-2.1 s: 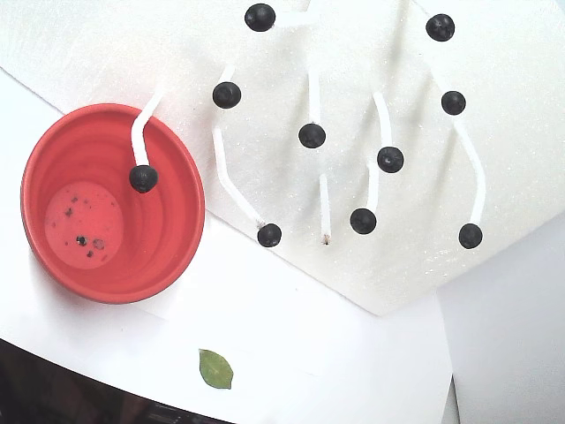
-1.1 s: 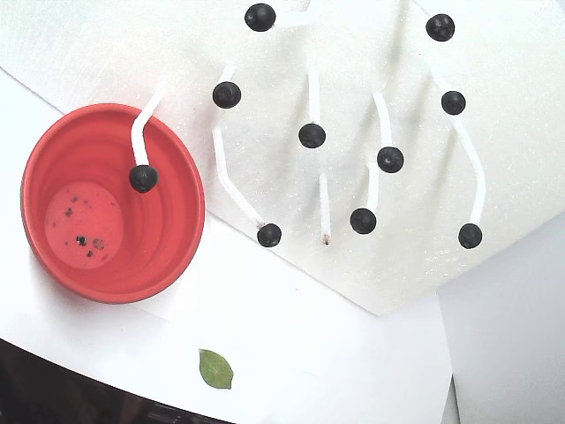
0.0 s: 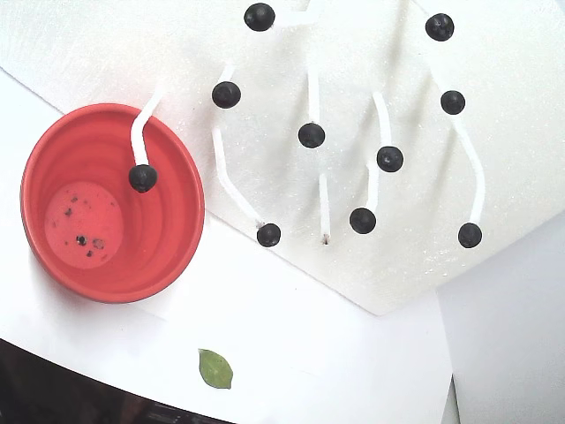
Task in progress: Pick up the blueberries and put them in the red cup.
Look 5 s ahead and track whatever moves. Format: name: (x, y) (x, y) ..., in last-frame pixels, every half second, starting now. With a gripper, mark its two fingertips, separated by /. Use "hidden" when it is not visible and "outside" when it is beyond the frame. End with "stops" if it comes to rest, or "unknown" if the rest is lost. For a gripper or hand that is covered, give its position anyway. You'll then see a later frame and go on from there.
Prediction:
black gripper with pink fingertips: outside outside outside outside (535, 411)/(538, 420) (522, 376)/(522, 402) (510, 338)/(514, 363) (484, 305)/(490, 329) (463, 278)/(472, 303) (459, 261)/(469, 290) (462, 244)/(472, 277)

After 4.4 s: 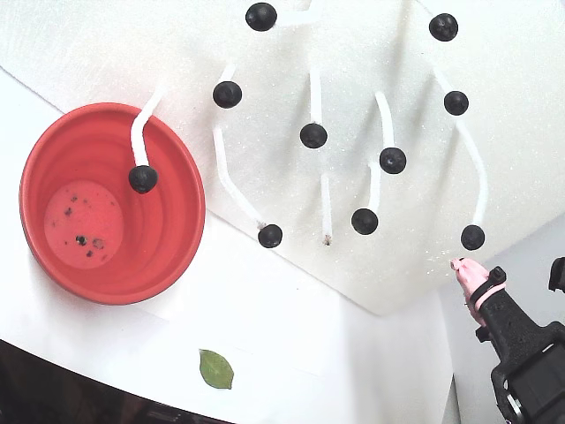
blueberry: (471, 237) (471, 237) (471, 237) hidden hidden (472, 238) (473, 241) (468, 246) (463, 259) (459, 271) (455, 283)
black gripper with pink fingertips: (458, 264)/(469, 292) (461, 248)/(471, 280) (465, 231)/(474, 267) (461, 222)/(471, 258) (453, 219)/(465, 254) (460, 214)/(470, 250) (468, 212)/(477, 250) (462, 217)/(471, 254) (457, 230)/(468, 267) (452, 243)/(465, 279) (447, 256)/(462, 291)

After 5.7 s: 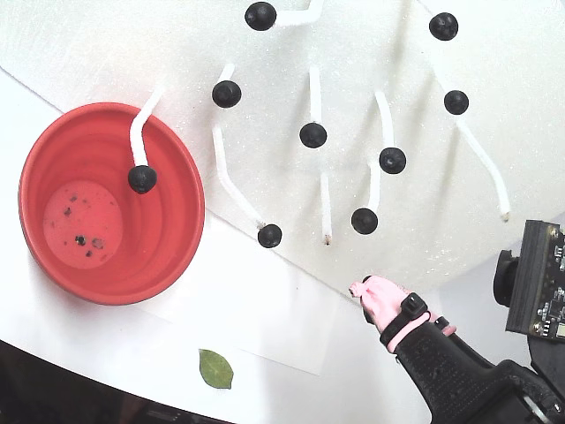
blueberry: (378, 310) hidden hidden hidden (119, 231) (102, 207) (103, 202) stops
black gripper with pink fingertips: (359, 286)/(393, 299) (268, 264)/(306, 271) (190, 250)/(230, 253) (161, 236)/(204, 240) (152, 212)/(204, 223) (194, 213)/(249, 227) (233, 250)/(284, 258) (240, 255)/(288, 262) (239, 250)/(285, 258) (238, 246)/(282, 254) (243, 234)/(288, 242)

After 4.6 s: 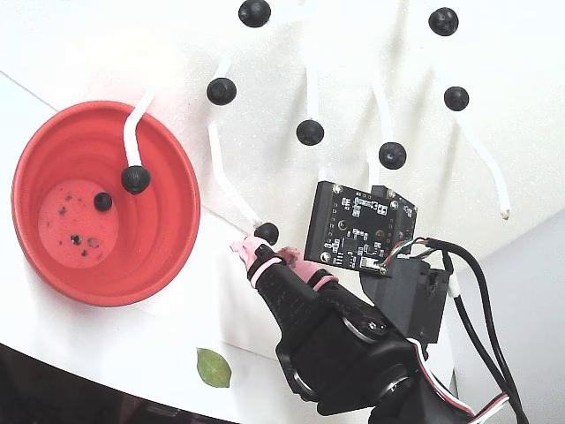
blueberry: (269, 235) (269, 235) (269, 233) (268, 233) (266, 232) hidden hidden hidden hidden hidden (69, 206)
black gripper with pink fingertips: (239, 246)/(283, 254) (245, 231)/(290, 239) (239, 226)/(284, 236) (239, 224)/(281, 234) (239, 221)/(278, 231) (244, 223)/(281, 234) (252, 229)/(289, 238) (234, 235)/(274, 242) (215, 241)/(260, 246) (158, 243)/(205, 244) (132, 234)/(188, 242)

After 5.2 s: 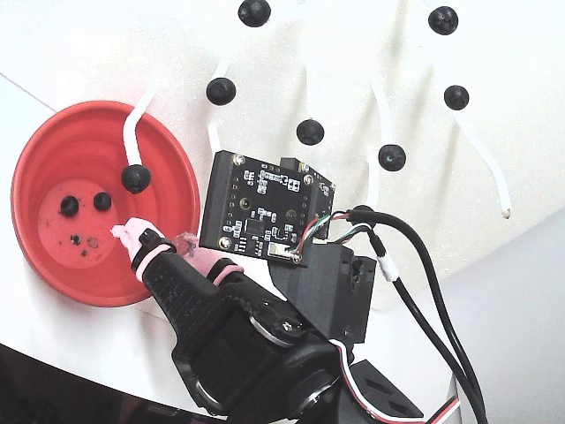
black gripper with pink fingertips: (121, 231)/(181, 241) (185, 229)/(241, 239) (243, 259)/(296, 267) (274, 260)/(323, 270) (306, 262)/(350, 272) (332, 259)/(373, 271) (336, 241)/(378, 255) (338, 225)/(380, 241) (337, 214)/(379, 231) (337, 208)/(378, 225) (339, 208)/(378, 225)

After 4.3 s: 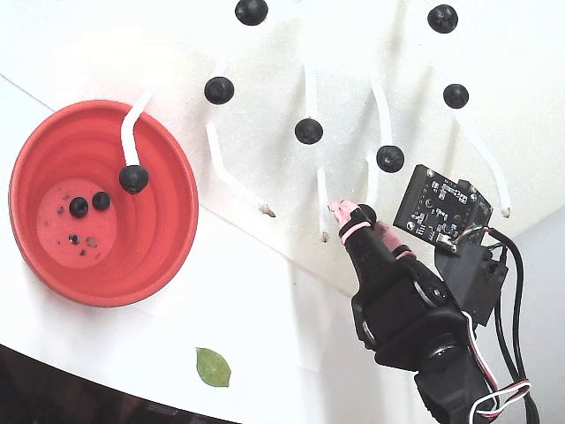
blueberry: (363, 217) (364, 218) (365, 219) (366, 219) (364, 220) (366, 236) (358, 248) (342, 258) (305, 265) (238, 262) (188, 231)
black gripper with pink fingertips: (336, 208)/(378, 224) (338, 208)/(378, 225) (340, 208)/(378, 225) (341, 207)/(377, 225) (340, 209)/(376, 225) (339, 226)/(376, 241) (327, 239)/(369, 252) (307, 252)/(355, 262) (265, 261)/(319, 267) (197, 261)/(255, 264) (144, 229)/(205, 233)

